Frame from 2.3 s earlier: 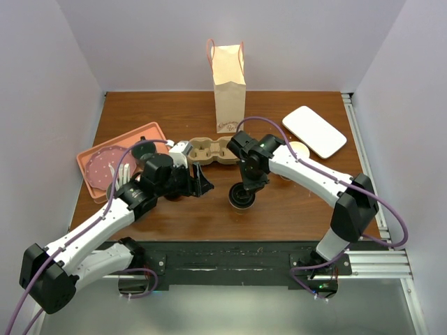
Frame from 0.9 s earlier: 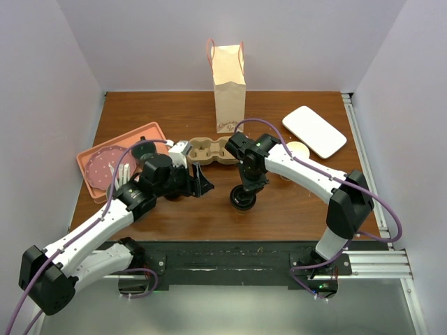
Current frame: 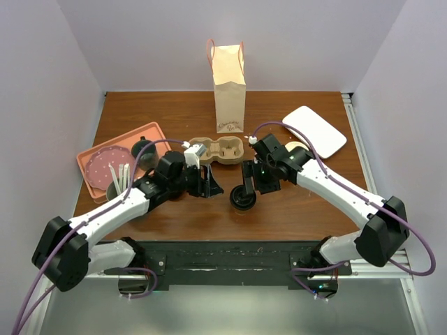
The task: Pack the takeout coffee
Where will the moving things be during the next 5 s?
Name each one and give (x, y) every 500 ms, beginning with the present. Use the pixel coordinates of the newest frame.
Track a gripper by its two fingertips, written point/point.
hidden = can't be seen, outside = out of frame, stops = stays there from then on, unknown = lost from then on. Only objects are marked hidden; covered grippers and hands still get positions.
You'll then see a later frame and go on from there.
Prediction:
robot's left gripper: (212, 188)/(222, 190) (217, 190)/(226, 192) (220, 190)/(229, 192) (224, 192)/(231, 193) (223, 192)/(231, 193) (223, 193)/(233, 195) (228, 195)/(236, 196) stops
robot's right gripper: (244, 194)/(260, 192) (244, 191)/(256, 189) (244, 196)/(254, 194) (244, 196)/(252, 195) (245, 196)/(252, 195) (244, 195)/(251, 195) (244, 195)/(253, 195) (254, 184)/(263, 185) (253, 189)/(259, 190) (254, 192)/(256, 192) (255, 190)/(259, 190)

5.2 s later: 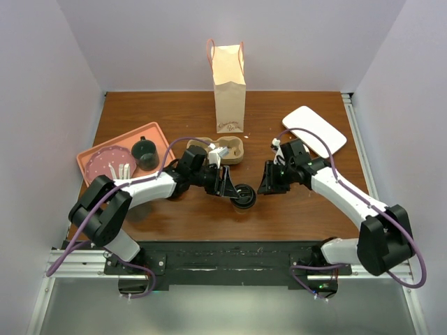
robot's left gripper: (230, 195)/(237, 197) (230, 195)/(237, 197) (230, 195)/(237, 197) (230, 195)/(237, 197) (230, 196)/(237, 197) (223, 192)/(234, 193) (221, 188)/(231, 190) (222, 191)/(231, 192) (218, 183)/(230, 185) (205, 154)/(226, 159) (177, 155)/(200, 159)
robot's right gripper: (258, 192)/(264, 193) (257, 202)/(262, 203) (254, 201)/(258, 203) (253, 201)/(257, 202) (254, 201)/(257, 202) (251, 183)/(262, 185) (249, 189)/(261, 190) (248, 193)/(257, 194) (249, 191)/(261, 191) (237, 187)/(258, 182) (234, 197)/(257, 190)

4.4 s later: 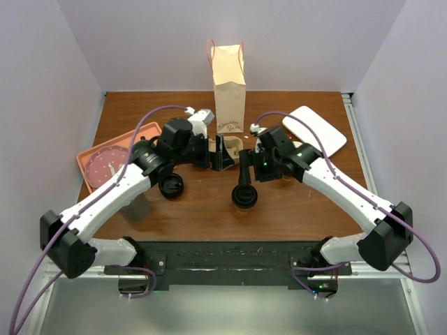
black coffee lid: (244, 196) (245, 196) (253, 196) (286, 198) (299, 200) stops
brown paper cup: (244, 200) (244, 199) (252, 199) (284, 202) (297, 204) stops
paper bag with orange handles: (229, 87) (229, 87) (229, 87) (229, 87) (229, 87) (229, 87) (229, 87) (230, 85) (230, 85) (228, 84) (229, 71)
robot's left gripper: (213, 157)/(232, 162) (180, 153)/(203, 157) (175, 156)/(199, 159) (177, 156)/(200, 160) (177, 156)/(200, 161) (171, 150)/(196, 154) (168, 151)/(194, 152) (165, 157)/(190, 154) (168, 157)/(193, 153) (168, 157)/(193, 153) (164, 155)/(190, 152)
robot's right gripper: (240, 182)/(260, 178) (233, 196)/(257, 189) (240, 197)/(259, 191) (278, 195)/(298, 197) (289, 194)/(314, 201) (286, 153)/(312, 162) (243, 80)/(258, 83) (237, 65)/(254, 65) (232, 66)/(246, 65) (241, 67)/(242, 66) (241, 51)/(241, 51)

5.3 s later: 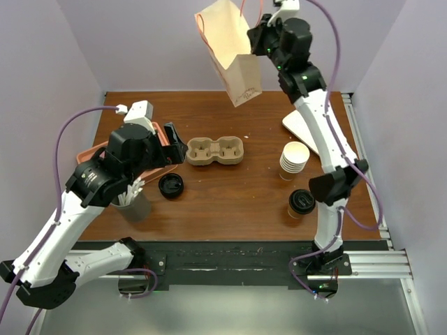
paper bag with orange handles: (230, 52) (230, 115) (231, 142) (233, 169) (234, 191) stops
cardboard cup carrier: (215, 150) (215, 150) (215, 150) (215, 150) (215, 150) (215, 150) (215, 149) (217, 145) (219, 142) (219, 140) (217, 136)
robot's left gripper: (158, 150)/(185, 147) (147, 146)/(175, 144) (154, 143)/(182, 142) (172, 142)/(199, 140) (176, 134)/(200, 128) (196, 150)/(212, 147) (207, 155)/(219, 153) (211, 150)/(222, 149) (212, 146)/(222, 145) (213, 144)/(222, 143) (212, 141)/(221, 140)
robot's right gripper: (250, 31)/(250, 31) (255, 89)/(255, 89) (254, 158)/(254, 158) (252, 169)/(256, 164) (257, 161)/(272, 144) (274, 144)/(296, 136) (272, 141)/(295, 136) (271, 141)/(293, 135) stops

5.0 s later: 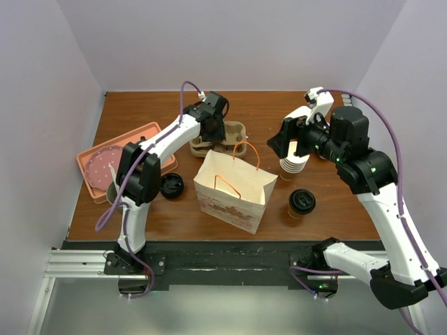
cardboard cup carrier: (217, 135) (215, 121) (208, 101) (204, 113) (200, 134) (202, 154) (203, 164) stops
robot's left gripper: (212, 140)/(221, 139) (211, 128)/(219, 126) (201, 110)/(211, 108) (199, 115)/(210, 114) (193, 143)/(203, 143) (200, 151)/(210, 152) (201, 153)/(212, 154) (199, 151)/(210, 152) (197, 150)/(209, 152) stops
robot's right gripper: (269, 141)/(291, 134) (269, 141)/(292, 134) (276, 142)/(300, 138) (274, 151)/(297, 149) (263, 161)/(280, 152) (256, 158)/(271, 146) (257, 158)/(272, 146) (261, 146)/(277, 135) (234, 120)/(242, 113) (206, 145)/(212, 132) (201, 151)/(207, 137)

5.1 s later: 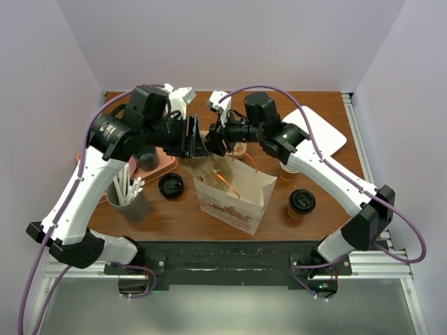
cardboard cup carrier: (203, 165) (207, 159) (205, 154) (209, 150) (214, 151) (213, 152) (209, 154) (209, 155) (208, 155) (214, 145) (223, 153)
robot's left gripper: (196, 152)/(207, 154) (191, 134)/(204, 135) (180, 131)/(194, 132) (176, 130)/(193, 132) (172, 137)/(190, 139) (173, 117)/(190, 125) (180, 106)/(194, 125) (185, 112)/(196, 131) (189, 122)/(193, 130) (193, 125)/(195, 128) (198, 134)/(199, 135)
robot's right gripper: (202, 147)/(206, 138) (205, 141)/(206, 137) (203, 135)/(205, 132) (207, 129)/(209, 127) (216, 133)/(217, 132) (215, 134)/(215, 134) (212, 136)/(212, 136) (211, 137)/(211, 137) (211, 136)/(211, 136) (213, 127)/(215, 125) (234, 109)/(241, 103)

